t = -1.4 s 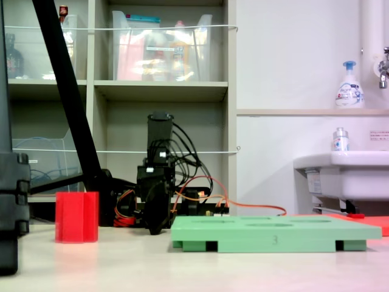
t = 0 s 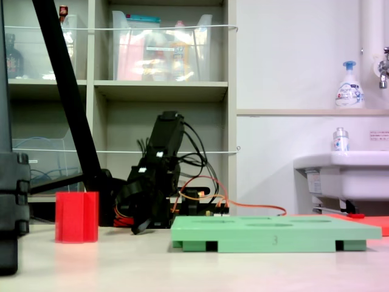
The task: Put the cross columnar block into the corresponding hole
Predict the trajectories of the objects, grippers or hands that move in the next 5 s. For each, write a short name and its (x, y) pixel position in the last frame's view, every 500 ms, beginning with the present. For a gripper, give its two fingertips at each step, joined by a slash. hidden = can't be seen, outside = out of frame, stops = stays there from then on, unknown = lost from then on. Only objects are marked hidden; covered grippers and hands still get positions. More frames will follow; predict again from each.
red cross-shaped block: (77, 217) (77, 217) (77, 217) (77, 217) (77, 217) (76, 217) (76, 215) (79, 212) (132, 181) (198, 175) (219, 187)
black robot gripper: (134, 231)/(137, 232) (104, 197)/(130, 212) (73, 163)/(122, 191) (51, 152)/(115, 186) (39, 175)/(108, 206) (32, 197)/(102, 222) (45, 206)/(101, 220) (57, 201)/(106, 214) (112, 171)/(160, 179) (175, 166)/(224, 171) (197, 178)/(245, 182)

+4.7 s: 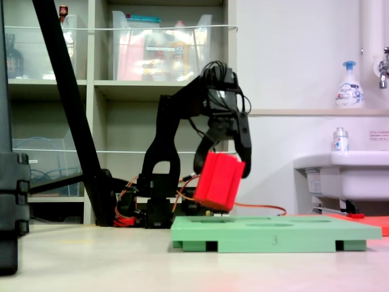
red cross-shaped block: (219, 181) (219, 190) (219, 196) (219, 201) (219, 204) (217, 210) (214, 216) stops
black robot gripper: (197, 173)/(244, 177) (197, 182)/(245, 186) (198, 188)/(245, 193) (198, 192)/(246, 198) (198, 195)/(246, 202) (188, 193)/(243, 207) (191, 150)/(228, 161) (192, 108)/(202, 112) (136, 170)/(163, 194) (154, 234)/(156, 232) (154, 234)/(156, 232)

